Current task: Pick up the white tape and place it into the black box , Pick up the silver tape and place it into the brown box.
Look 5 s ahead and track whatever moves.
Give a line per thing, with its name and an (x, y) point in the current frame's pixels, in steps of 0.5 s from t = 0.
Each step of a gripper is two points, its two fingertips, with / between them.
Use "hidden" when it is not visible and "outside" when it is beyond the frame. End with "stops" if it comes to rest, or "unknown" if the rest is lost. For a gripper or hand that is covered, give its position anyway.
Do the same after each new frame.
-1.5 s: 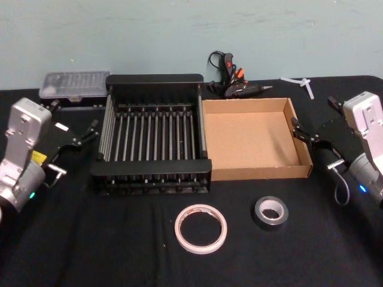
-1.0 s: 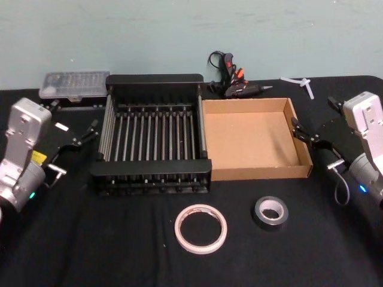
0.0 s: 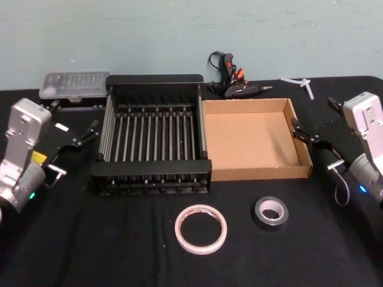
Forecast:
robot's right gripper: (294, 115)/(329, 98) (294, 115)/(329, 98) (293, 116)/(327, 99) (290, 119)/(325, 103) (283, 134)/(318, 118) (278, 163)/(311, 146) (277, 189)/(309, 171) (272, 200)/(303, 184) (271, 204)/(302, 188) (270, 205)/(300, 189) (272, 204)/(298, 190)

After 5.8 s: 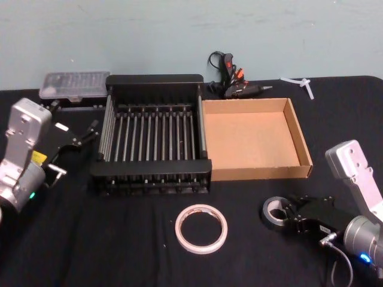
silver tape roll: (278, 213) (278, 212) (278, 185) (271, 161) (265, 137) (259, 113) (258, 120) (257, 130) (257, 138) stops
robot's right gripper: (284, 199)/(289, 196) (284, 195)/(289, 193) (285, 167)/(290, 164) (283, 121)/(288, 119) (278, 93)/(283, 91) (268, 98)/(273, 96) (265, 110)/(270, 108) (265, 112)/(270, 111) (258, 113)/(275, 107) (251, 116)/(282, 105) (253, 111)/(285, 100)

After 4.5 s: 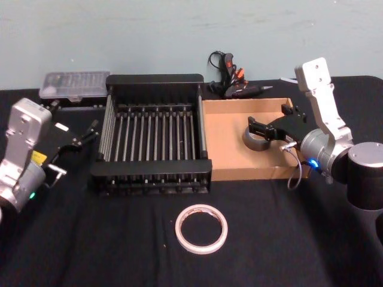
robot's right gripper: (251, 116)/(282, 105) (253, 111)/(285, 100) (252, 127)/(282, 112) (239, 181)/(268, 161) (224, 211)/(251, 188) (210, 221)/(236, 196) (203, 230)/(229, 203) (200, 227)/(226, 201) (199, 224)/(225, 199) (199, 225)/(225, 201) (202, 222)/(222, 203)

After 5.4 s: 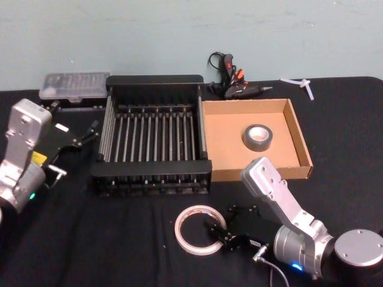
white tape roll: (200, 230) (203, 238) (204, 233) (205, 216) (200, 177) (185, 136) (175, 126) (166, 124) (159, 126) (162, 141) (162, 143)
robot's right gripper: (207, 217)/(218, 208) (213, 214)/(215, 212) (213, 210)/(216, 207) (214, 192)/(217, 189) (212, 152)/(215, 149) (201, 114)/(204, 112) (183, 86)/(186, 85) (174, 93)/(177, 91) (173, 104)/(176, 102) (170, 103)/(178, 99) (162, 107)/(185, 95)

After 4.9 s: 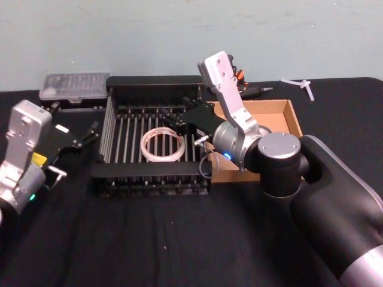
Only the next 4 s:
robot's right gripper: (163, 106)/(183, 96) (159, 109)/(188, 94) (167, 94)/(198, 80) (218, 81)/(252, 68) (253, 106)/(287, 94) (254, 123)/(287, 111) stops

